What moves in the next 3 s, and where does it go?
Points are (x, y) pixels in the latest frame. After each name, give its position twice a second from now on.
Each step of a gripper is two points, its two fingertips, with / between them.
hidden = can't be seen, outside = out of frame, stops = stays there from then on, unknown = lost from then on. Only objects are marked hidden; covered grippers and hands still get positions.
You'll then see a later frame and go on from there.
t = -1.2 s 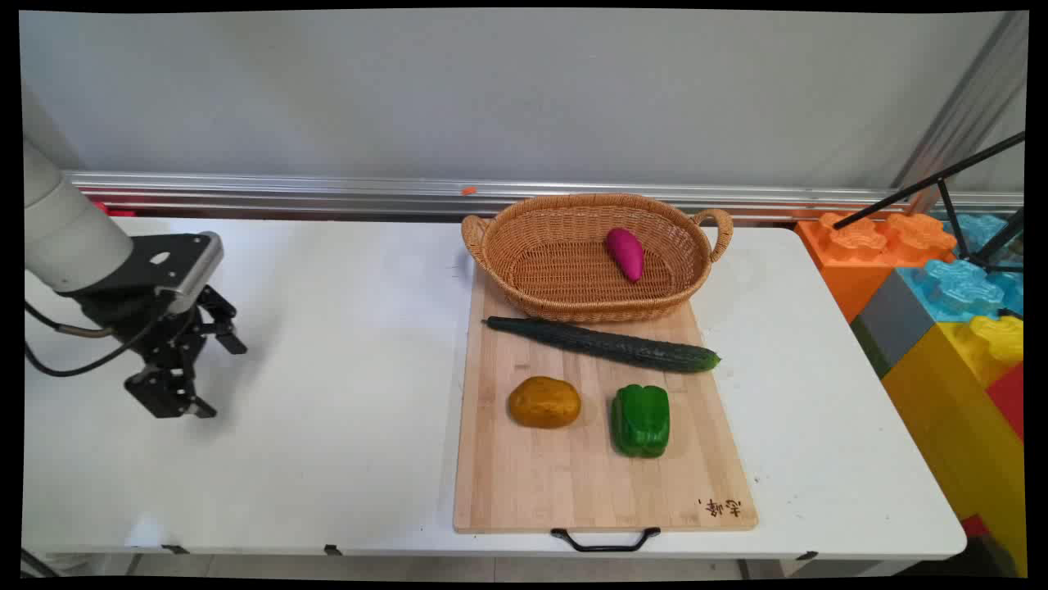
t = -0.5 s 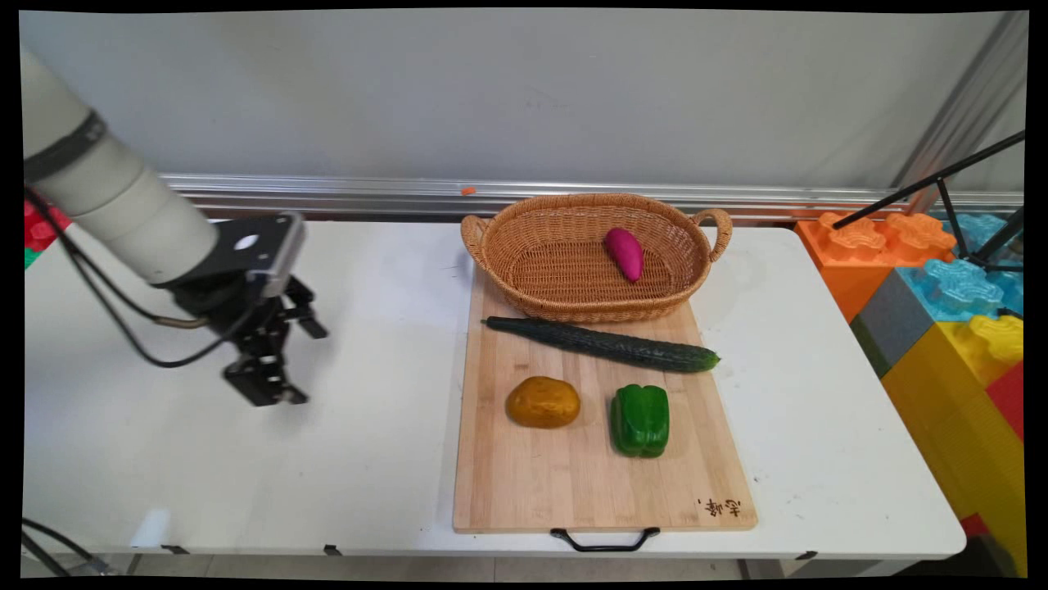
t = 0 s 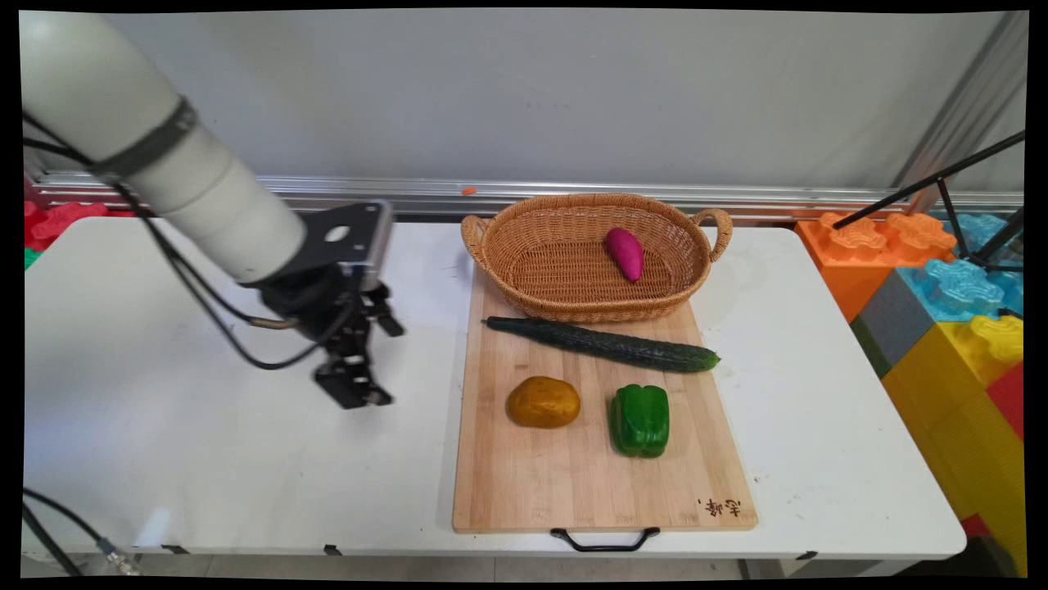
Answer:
yellow-brown potato: (544, 403) (544, 402) (545, 401) (547, 389) (559, 332) (570, 276) (576, 243)
black robot gripper: (399, 333)/(388, 400) (456, 349)/(448, 409) (512, 364)/(507, 419) (559, 366)/(558, 414) (568, 312)/(573, 354) (577, 257)/(589, 295) (583, 225)/(598, 259)

